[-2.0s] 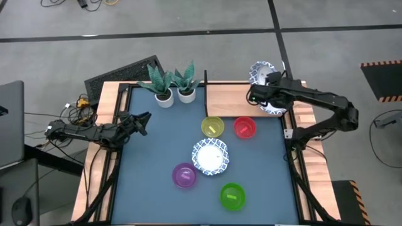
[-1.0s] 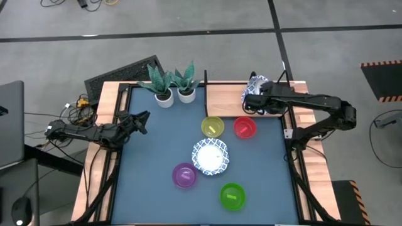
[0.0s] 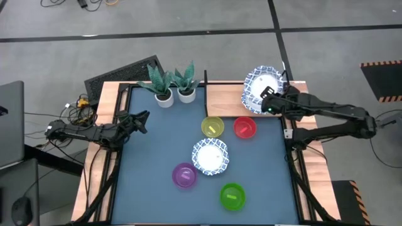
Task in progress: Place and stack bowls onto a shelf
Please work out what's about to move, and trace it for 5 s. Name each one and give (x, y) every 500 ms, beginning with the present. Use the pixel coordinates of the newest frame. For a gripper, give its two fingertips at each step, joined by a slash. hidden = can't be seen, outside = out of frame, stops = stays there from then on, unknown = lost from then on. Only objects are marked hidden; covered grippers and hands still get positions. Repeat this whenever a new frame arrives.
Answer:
blue patterned white plate: (264, 84) (261, 89) (261, 93) (261, 97) stops
blue patterned white plate: (210, 156) (210, 156) (210, 156) (210, 156) (210, 156) (210, 156) (210, 156) (210, 157) (208, 159) (212, 150) (229, 121)
robot's right gripper: (273, 96)/(273, 97) (268, 101)/(268, 101) (268, 102)/(268, 103) (266, 101)/(270, 106) (263, 97)/(270, 104) (232, 133)/(240, 134) (223, 151)/(231, 150) (222, 159)/(231, 157) (225, 158)/(225, 158) (219, 158)/(219, 158) (246, 122)/(246, 122)

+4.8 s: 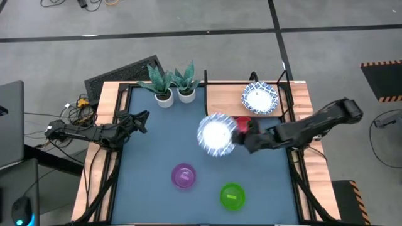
blue patterned white plate: (218, 134) (245, 102) (261, 92) (266, 92) (266, 96) (266, 98) stops
robot's right gripper: (232, 138)/(232, 138) (257, 109)/(257, 109) (271, 103)/(271, 103) (274, 104)/(275, 104) (273, 102)/(275, 105) (267, 103)/(273, 108) (265, 109)/(270, 112) (272, 108)/(273, 109) (271, 108)/(273, 109) (269, 110)/(270, 111) (267, 107)/(268, 108)

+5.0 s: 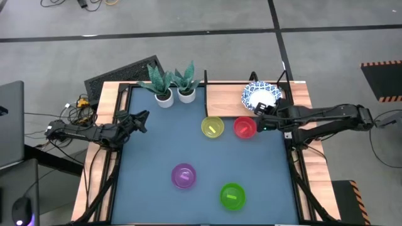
yellow bowl: (212, 127) (212, 127) (212, 127) (212, 127) (212, 127) (212, 127) (212, 127) (212, 129) (211, 135) (214, 125) (217, 113)
robot's right gripper: (267, 107)/(268, 108) (266, 110)/(266, 110) (245, 105)/(245, 105) (238, 106)/(238, 106) (244, 106)/(244, 106) (241, 103)/(241, 103) (224, 118)/(225, 117) (217, 130)/(223, 126) (220, 130)/(220, 130) (221, 125)/(221, 125) (234, 98)/(235, 98)

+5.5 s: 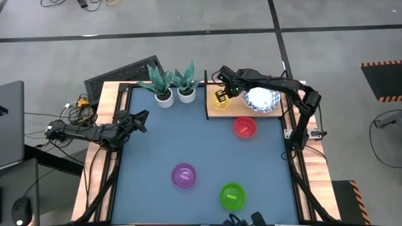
red bowl: (244, 127) (244, 127) (244, 127) (245, 127) (245, 127) (245, 132) (233, 114) (227, 88) (223, 86) (222, 90) (222, 92)
robot's right gripper: (228, 94)/(228, 94) (227, 93)/(231, 91) (232, 105)/(237, 101) (239, 138)/(243, 132) (239, 141)/(244, 136) (239, 142)/(240, 142) (226, 114)/(226, 114) (224, 95)/(224, 94) (220, 98)/(220, 98) (220, 102)/(220, 101) (220, 102)/(220, 100)

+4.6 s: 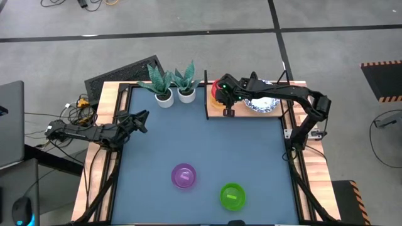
green bowl: (232, 196) (232, 196) (232, 196) (232, 196) (232, 196) (232, 196) (232, 196) (232, 196) (236, 195) (237, 178) (230, 132)
robot's right gripper: (220, 101)/(220, 101) (220, 102)/(220, 100) (217, 99)/(219, 92) (219, 96)/(220, 92) (221, 102)/(222, 99) (218, 118)/(219, 115) (239, 168)/(239, 161) (236, 186)/(237, 178) (236, 188)/(236, 183) (239, 173)/(239, 173) (232, 121)/(232, 121)

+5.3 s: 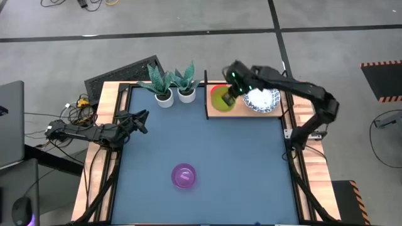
green bowl: (223, 99) (220, 89) (222, 93) stops
purple bowl: (183, 176) (183, 176) (183, 176) (183, 176) (183, 176) (183, 176) (183, 176) (185, 173) (187, 166) (196, 131) (207, 86)
robot's left gripper: (146, 111)/(148, 112) (146, 111)/(148, 112) (146, 111)/(148, 112) (146, 111)/(148, 112) (146, 111)/(148, 112) (148, 112)/(150, 114) (151, 115)/(153, 117) (156, 123)/(157, 125) stops
robot's right gripper: (228, 93)/(228, 93) (225, 84)/(226, 84) (227, 90)/(228, 89) (224, 90)/(228, 87) (213, 82)/(218, 77) (189, 125)/(191, 117) (178, 159)/(179, 150) (184, 173)/(186, 164) (187, 167)/(187, 166) (196, 121)/(196, 121) (227, 65)/(227, 65)

